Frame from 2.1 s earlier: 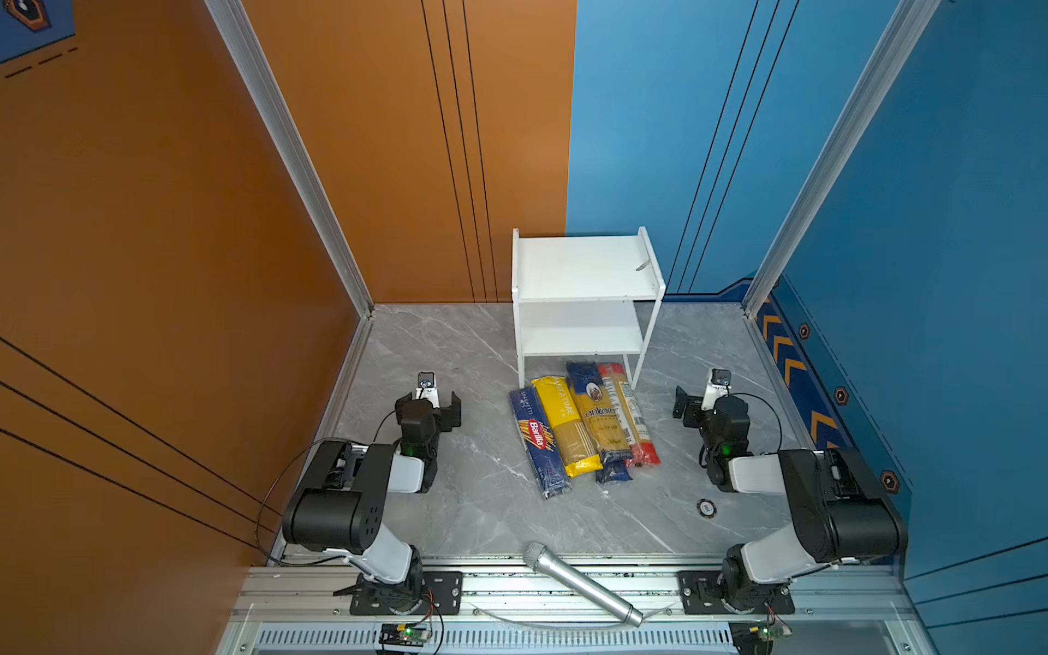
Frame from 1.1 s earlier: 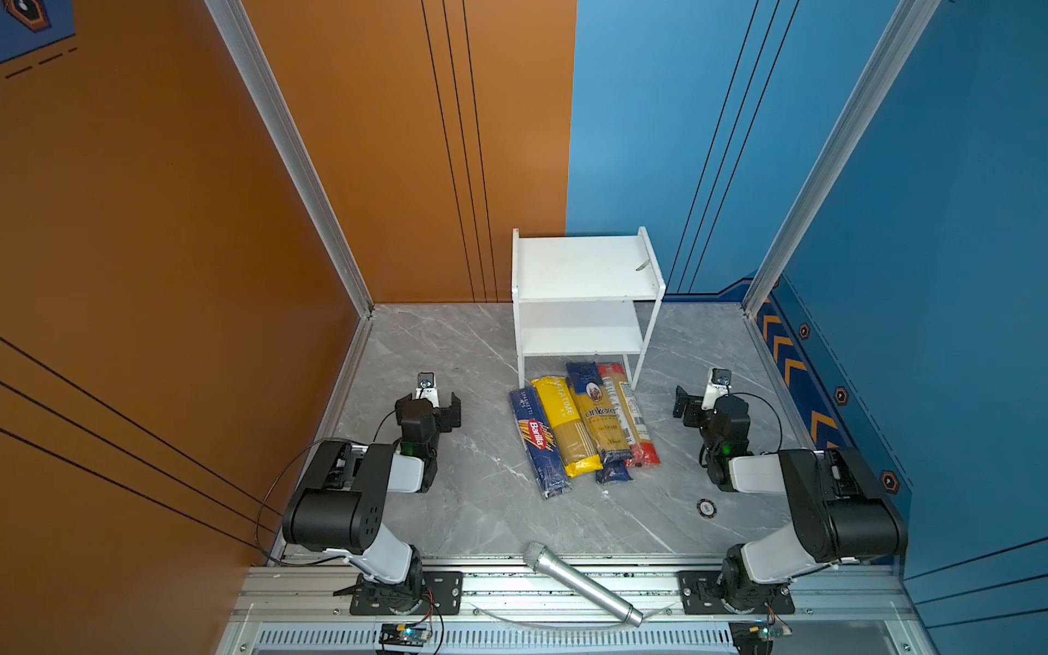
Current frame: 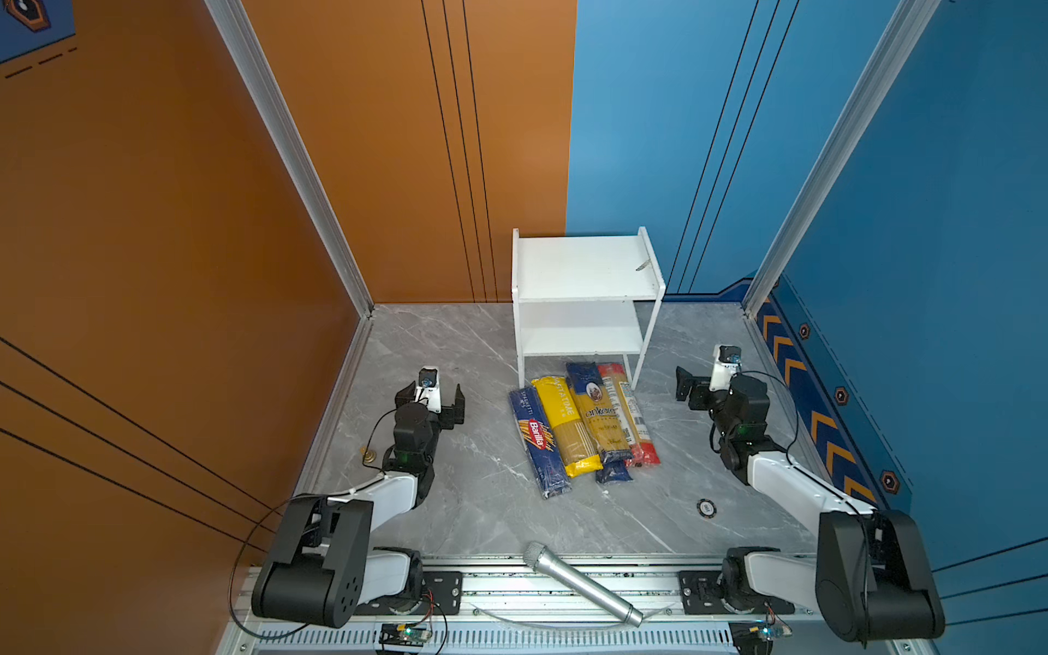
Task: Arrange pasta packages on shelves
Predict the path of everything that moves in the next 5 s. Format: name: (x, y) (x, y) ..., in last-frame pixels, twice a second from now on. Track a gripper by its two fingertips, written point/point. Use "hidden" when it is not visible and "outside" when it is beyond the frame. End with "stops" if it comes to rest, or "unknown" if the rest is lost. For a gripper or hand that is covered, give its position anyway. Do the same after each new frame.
robot's left gripper: (417, 384)/(458, 387) (453, 388)/(493, 394) (480, 417)/(518, 425) (475, 433)/(513, 438) stops
robot's right gripper: (680, 370)/(721, 371) (626, 407)/(661, 399) (605, 433)/(639, 425) (592, 438)/(627, 429) (587, 432)/(620, 423) (590, 432)/(617, 425) (594, 431)/(613, 426) (596, 429)/(611, 425) (597, 428)/(611, 424) (602, 433)/(614, 430) (616, 436)/(629, 433)

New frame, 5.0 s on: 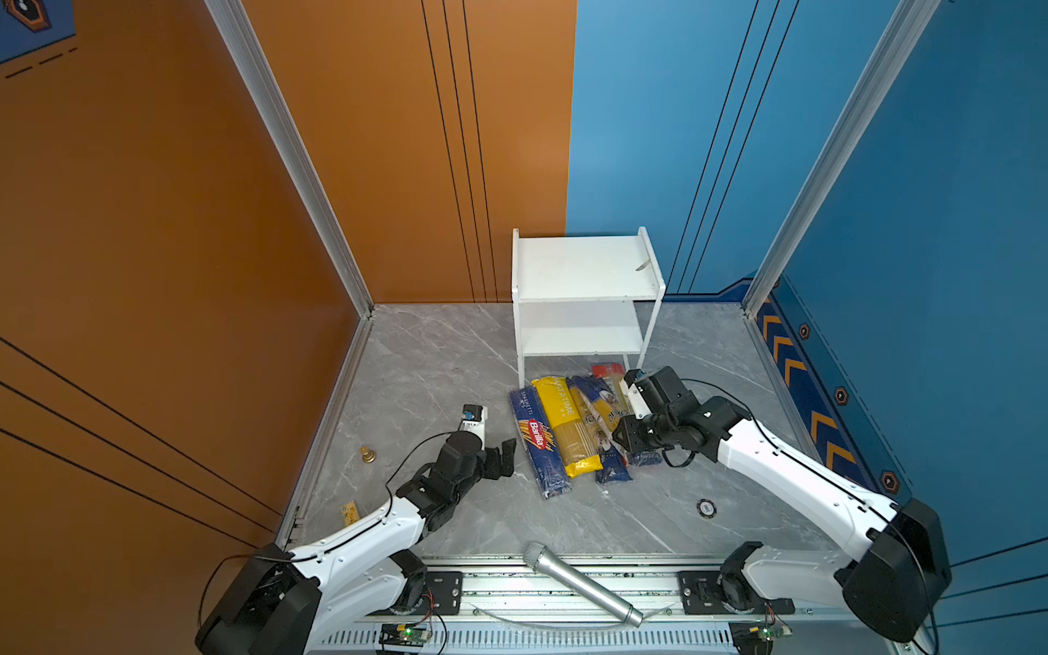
blue and yellow spaghetti bag: (616, 421) (637, 409) (637, 355) (608, 293) (573, 278) (554, 271) (547, 260) stops
robot's right gripper: (616, 436)/(629, 433) (638, 425)/(651, 425) (640, 379)/(652, 379) (608, 314)/(620, 317) (566, 296)/(578, 299) (549, 284)/(562, 286) (539, 280)/(553, 282) stops

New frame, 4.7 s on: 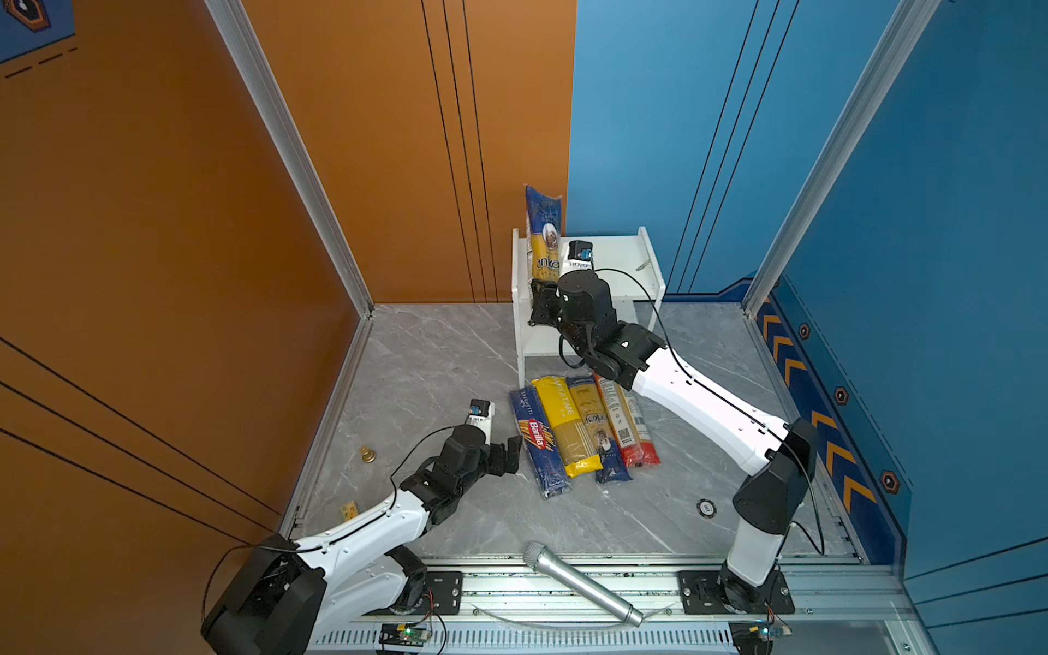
robot's right gripper: (537, 281)/(551, 282) (539, 281)/(553, 282) (538, 282)/(555, 284) (539, 271)/(556, 274) (537, 270)/(554, 273) (535, 269)/(559, 271) (584, 272)/(614, 268) (600, 380)/(630, 371) (574, 448)/(606, 436) (550, 470)/(582, 457) (537, 478)/(570, 465)

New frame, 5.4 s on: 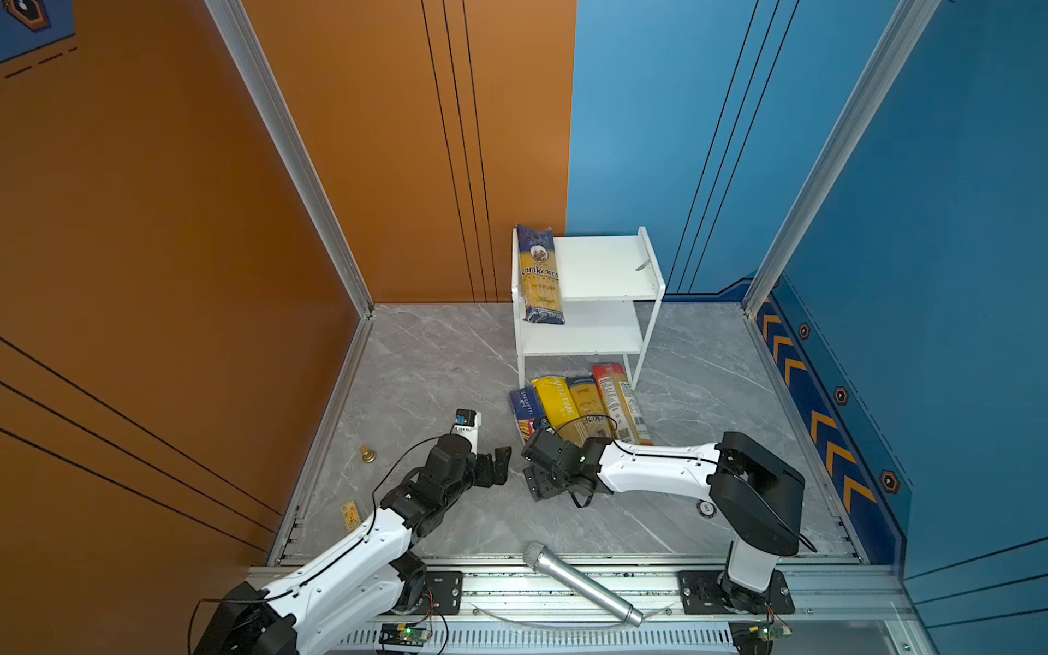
blue Barilla spaghetti bag: (539, 440) (539, 440) (539, 440) (539, 440) (560, 432) (612, 421) (668, 396) (663, 306) (635, 252) (591, 249) (587, 253)
robot's left gripper: (472, 446)/(510, 451) (471, 446)/(509, 451) (471, 447)/(509, 451) (470, 447)/(508, 451) (470, 447)/(509, 451) (478, 436)/(515, 440) (488, 429)/(525, 434) stops
robot's right gripper: (532, 481)/(565, 467) (534, 480)/(562, 468) (543, 475)/(557, 468) (547, 471)/(561, 465) (568, 459)/(581, 455) (626, 453)/(640, 450) (682, 443)/(697, 440) (671, 357)/(688, 356) (630, 300)/(647, 301) (586, 289)/(602, 289) (583, 291)/(599, 291)

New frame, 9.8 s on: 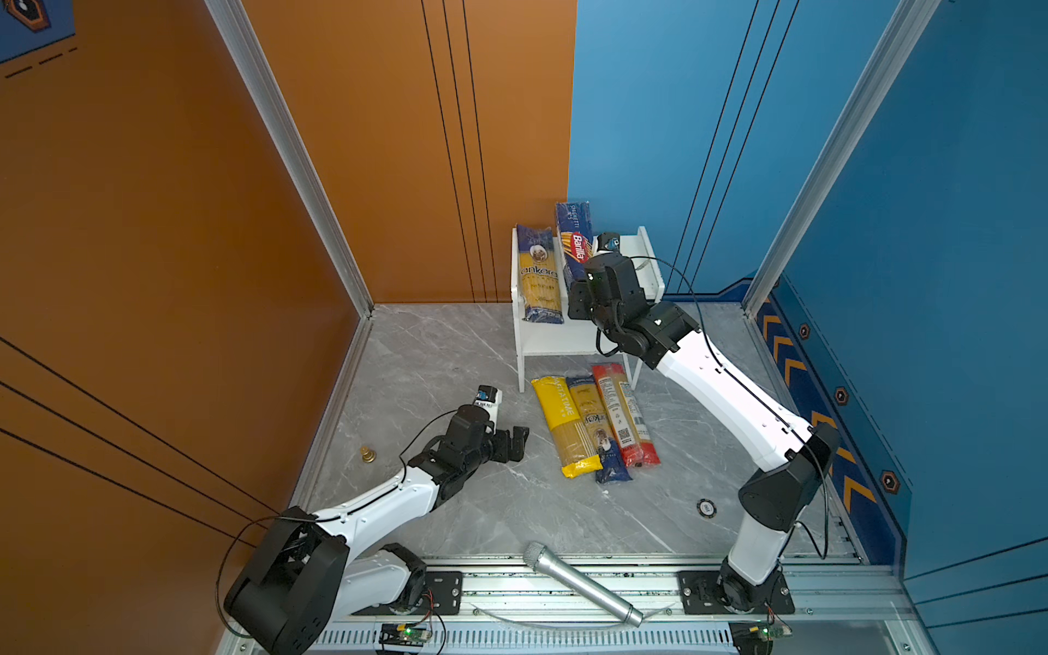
robot's right gripper: (575, 286)/(593, 287) (574, 285)/(593, 286) (568, 282)/(595, 284) (565, 284)/(596, 286) (572, 290)/(607, 288) (611, 330)/(649, 323) (628, 418)/(661, 410) (614, 447)/(646, 444) (607, 451)/(639, 448) (596, 463)/(625, 456) (599, 460)/(627, 455)

